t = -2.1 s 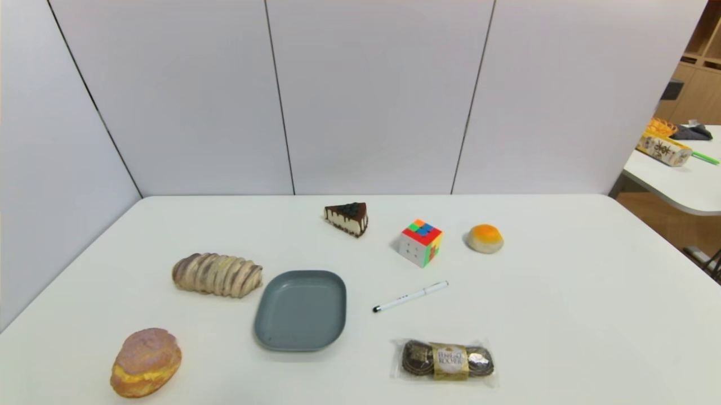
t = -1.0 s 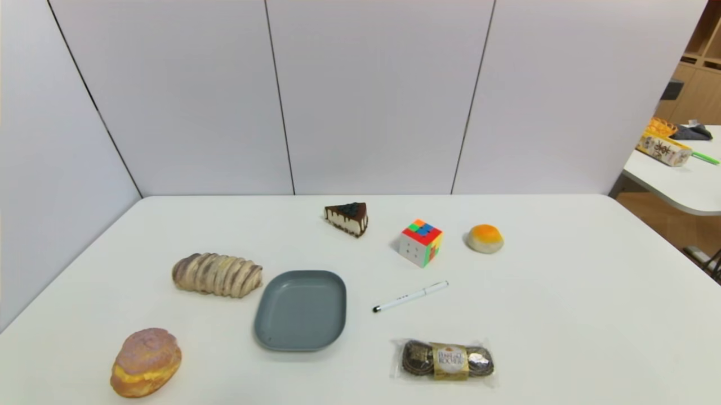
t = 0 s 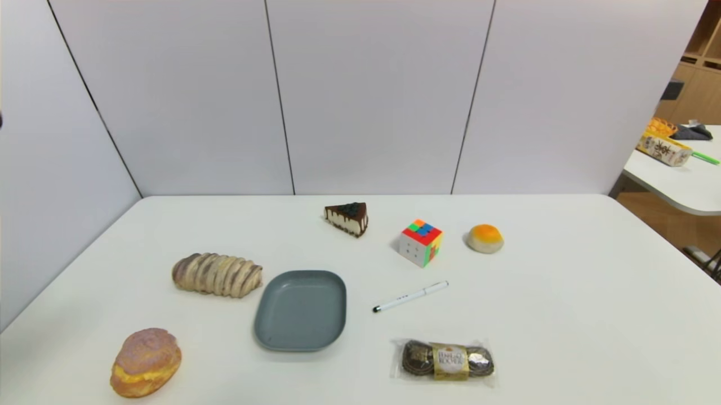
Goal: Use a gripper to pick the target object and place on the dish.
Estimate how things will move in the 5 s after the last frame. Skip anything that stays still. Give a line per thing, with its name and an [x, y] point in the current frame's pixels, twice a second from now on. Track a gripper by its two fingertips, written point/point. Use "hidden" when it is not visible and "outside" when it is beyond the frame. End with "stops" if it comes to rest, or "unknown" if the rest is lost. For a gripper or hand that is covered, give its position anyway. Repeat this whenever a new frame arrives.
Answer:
robot's left gripper: outside outside/[172, 1] [246, 45]/[285, 85] [307, 124]/[329, 164] [332, 171]/[347, 211] [341, 191]/[354, 231] [343, 191]/[359, 227] [343, 197]/[360, 232] [342, 197]/[359, 231] [343, 200]/[359, 234] [347, 212]/[354, 224]

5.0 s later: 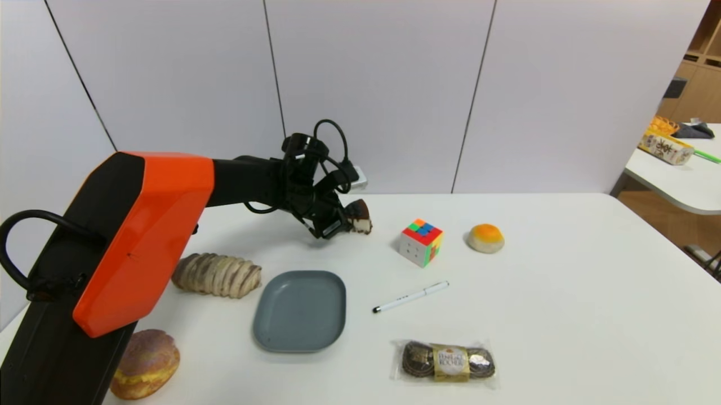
chocolate-topped cake slice: [354, 217] [354, 216] [341, 186] [328, 154] [309, 159] [291, 211] [298, 269] [308, 292] [311, 301] stops
robot's left gripper: [347, 212]/[354, 224] [349, 214]/[352, 219] [340, 189]/[343, 194] [325, 146]/[330, 150] [301, 154]/[306, 158] [278, 213]/[284, 219] [288, 265]/[293, 272] [303, 291]/[308, 297] [307, 301]/[311, 307] [297, 291]/[313, 312] [289, 275]/[316, 308]

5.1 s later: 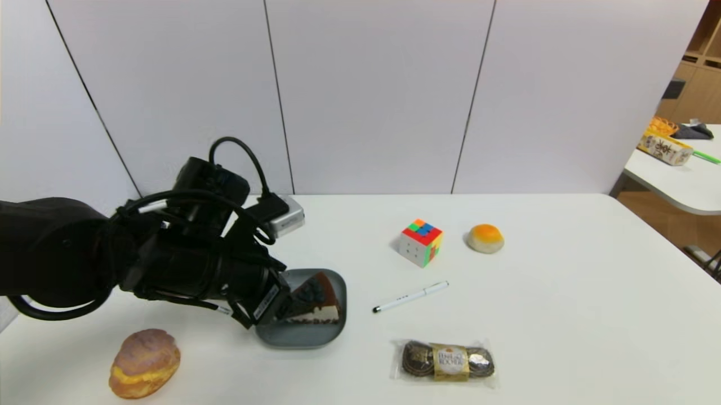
robot's left gripper: [287, 269]/[315, 303] [227, 181]/[271, 218] [59, 155]/[138, 189] outside/[24, 275] outside/[29, 380] outside outside outside stops

